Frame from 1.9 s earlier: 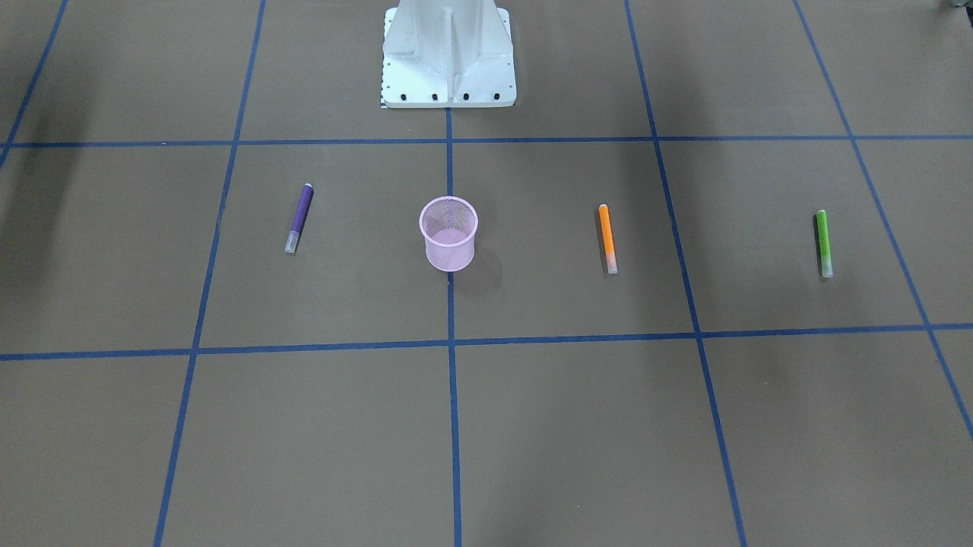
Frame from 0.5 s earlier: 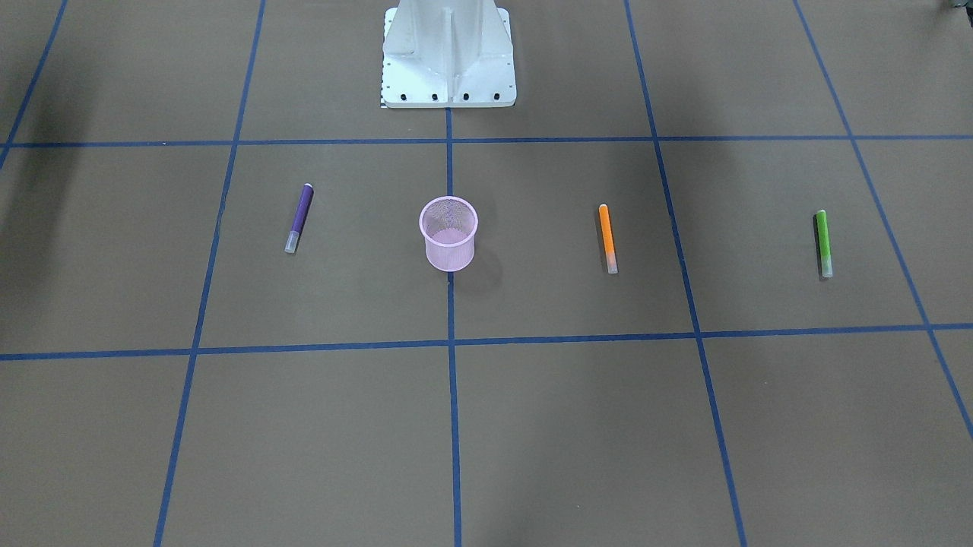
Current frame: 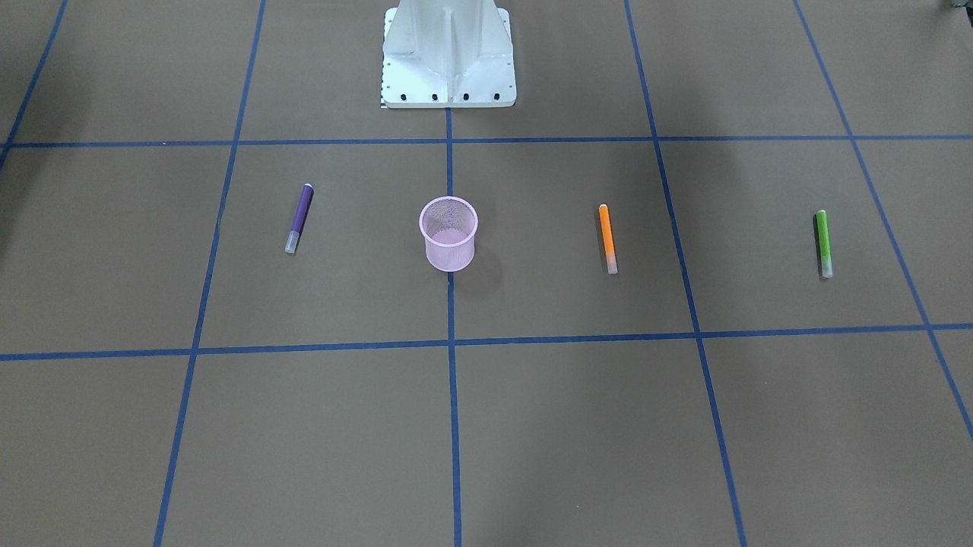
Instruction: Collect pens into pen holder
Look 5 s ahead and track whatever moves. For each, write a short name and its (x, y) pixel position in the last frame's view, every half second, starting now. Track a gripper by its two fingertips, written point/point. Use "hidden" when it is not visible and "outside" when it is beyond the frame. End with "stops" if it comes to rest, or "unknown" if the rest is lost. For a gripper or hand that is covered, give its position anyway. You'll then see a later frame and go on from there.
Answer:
yellow pen: hidden hidden hidden hidden hidden hidden hidden hidden hidden (43, 299) (198, 279)
robot's right gripper: outside outside outside outside outside outside outside outside outside (6, 311)/outside (209, 289)/(198, 297)

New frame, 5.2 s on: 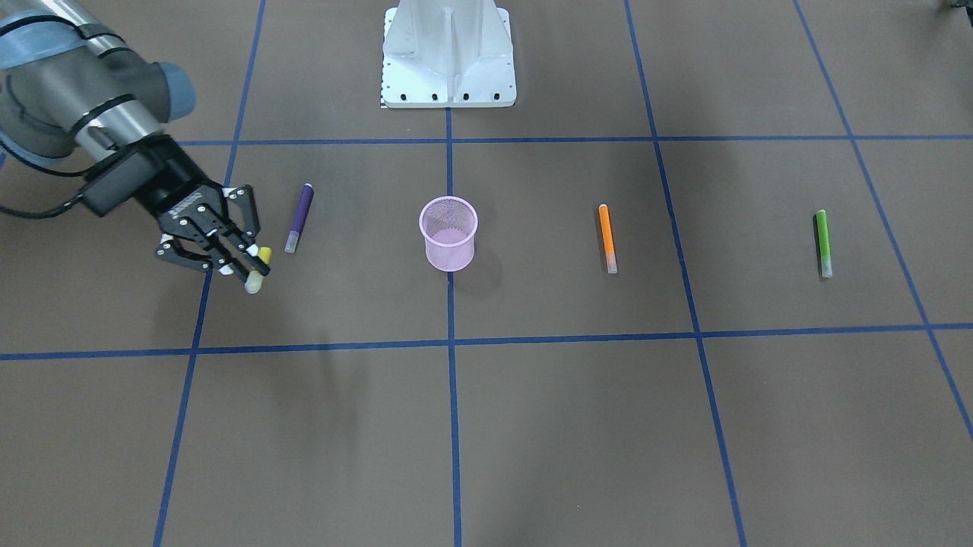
yellow pen: (258, 270) (362, 232) (455, 200) (455, 220) (454, 231) stops
robot's left gripper: outside outside outside outside outside outside outside/(962, 156) (926, 184)/(875, 169) (889, 217)/(833, 203) (898, 257)/(843, 246) (856, 270)/(808, 259)
robot's right gripper: (265, 278)/(254, 286) (423, 232)/(413, 239) (463, 200)/(453, 205) (465, 211)/(454, 215) (474, 210)/(434, 224) (457, 244)/(397, 263) (367, 268)/(300, 285) (174, 247)/(99, 264) (60, 243)/outside (45, 233)/outside (43, 230)/outside

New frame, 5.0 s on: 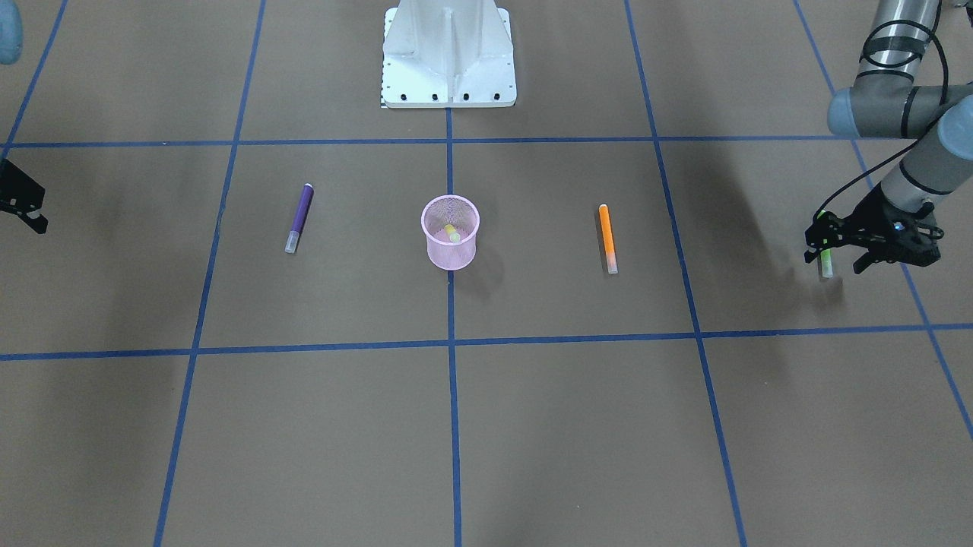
green pen: (824, 243) (822, 243) (816, 241) (806, 238) (707, 221) (609, 206) (515, 196) (442, 192) (438, 209) (435, 225) (447, 229)
robot's left gripper: (854, 270)/(807, 259) (830, 269)/(800, 261) (822, 264)/(813, 262) (804, 258)/(796, 255) (722, 247)/(713, 239) (590, 212)/(582, 202) (447, 180)/(441, 170) (433, 194)/(427, 184) (437, 216)/(431, 206) (424, 220)/(417, 208) (438, 233)/(409, 189)

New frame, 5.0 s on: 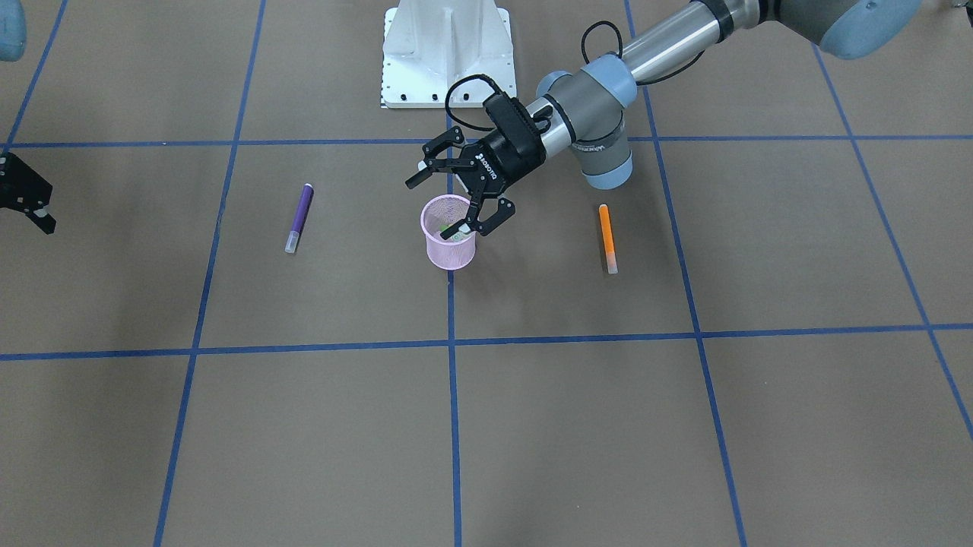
robot's left gripper: (438, 233)/(409, 189) (455, 229)/(419, 183) (545, 216)/(500, 175) (668, 199)/(612, 169) (710, 186)/(651, 158) stops
robot's right gripper: (51, 230)/outside (61, 231)/outside (98, 227)/(27, 240) (191, 216)/(129, 216) (266, 213)/(212, 205) (307, 231)/(259, 223) (307, 233)/(267, 227) (306, 231)/(276, 226) (306, 229)/(281, 225) (304, 229)/(287, 226) (303, 228)/(290, 226)

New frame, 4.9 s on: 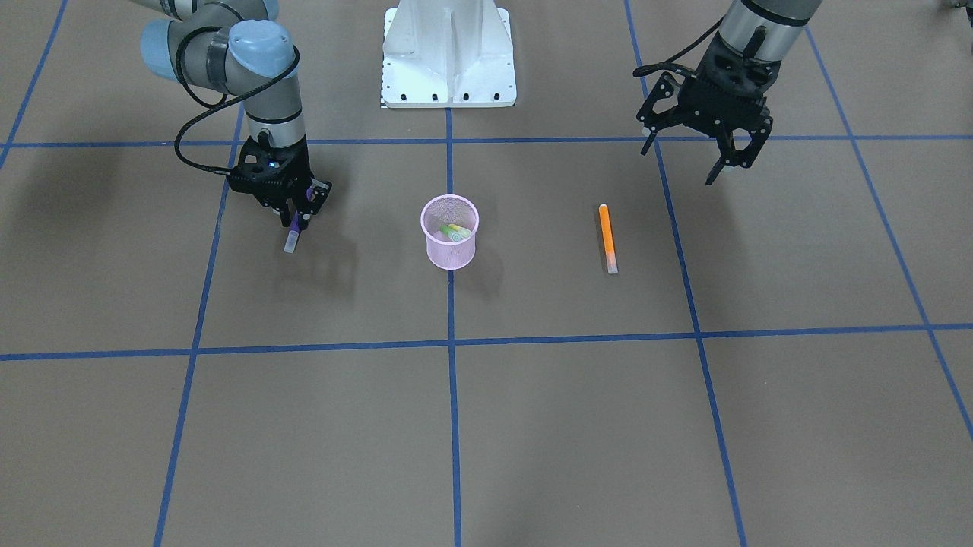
purple pen: (296, 220) (301, 226) (305, 232) (338, 229) (377, 225) (413, 222) (422, 225) (431, 227) (440, 230) stops
robot's left gripper: (706, 181)/(648, 153) (706, 181)/(647, 154) (703, 184)/(645, 157) (702, 185)/(643, 159) (702, 186)/(643, 161) (703, 187)/(644, 163) (705, 188)/(646, 165) (704, 190)/(645, 168) (702, 190)/(643, 167) (700, 190)/(641, 168) (686, 197)/(629, 178)
robot's right gripper: (304, 228)/(289, 226) (302, 226)/(293, 225) (308, 237)/(298, 236) (327, 237)/(316, 237) (378, 229)/(366, 229) (422, 235)/(410, 235) (437, 243)/(425, 243) (446, 240)/(432, 240) (476, 219)/(418, 222) (476, 210)/(413, 218) (424, 238)/(359, 242)

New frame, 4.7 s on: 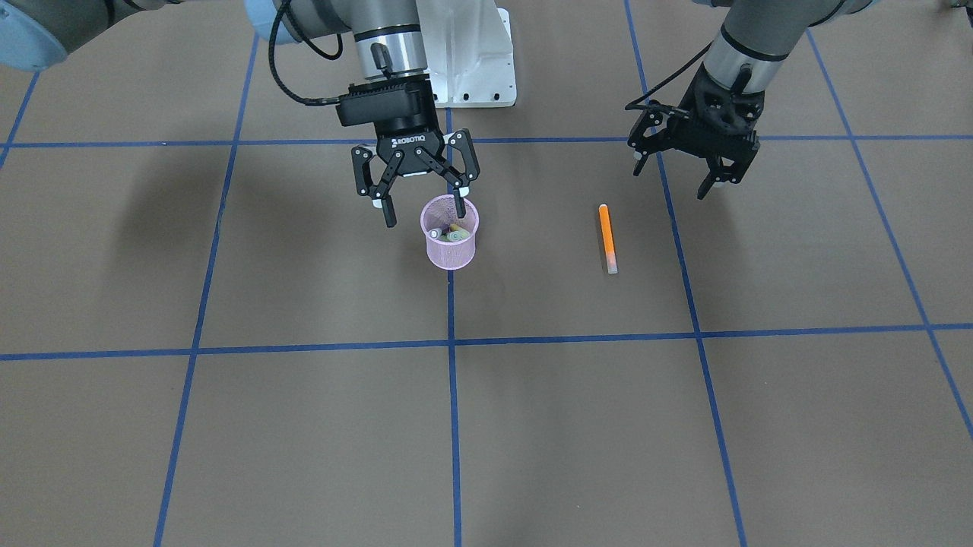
orange pen: (608, 239) (608, 239) (608, 239) (608, 239) (608, 239) (608, 239) (608, 239) (608, 239) (608, 239) (599, 236) (577, 228)
robot's left gripper: (697, 195)/(639, 173) (670, 200)/(615, 185) (639, 228)/(585, 224) (625, 261)/(579, 258) (622, 266)/(586, 264) (625, 266)/(593, 264) (622, 266)/(597, 266) (622, 265)/(598, 264) (619, 263)/(597, 262) (614, 262)/(600, 261) (600, 253)/(591, 252)
robot's right gripper: (461, 219)/(396, 228) (377, 248)/(310, 250) (290, 249)/(220, 258) (267, 247)/(197, 258) stops

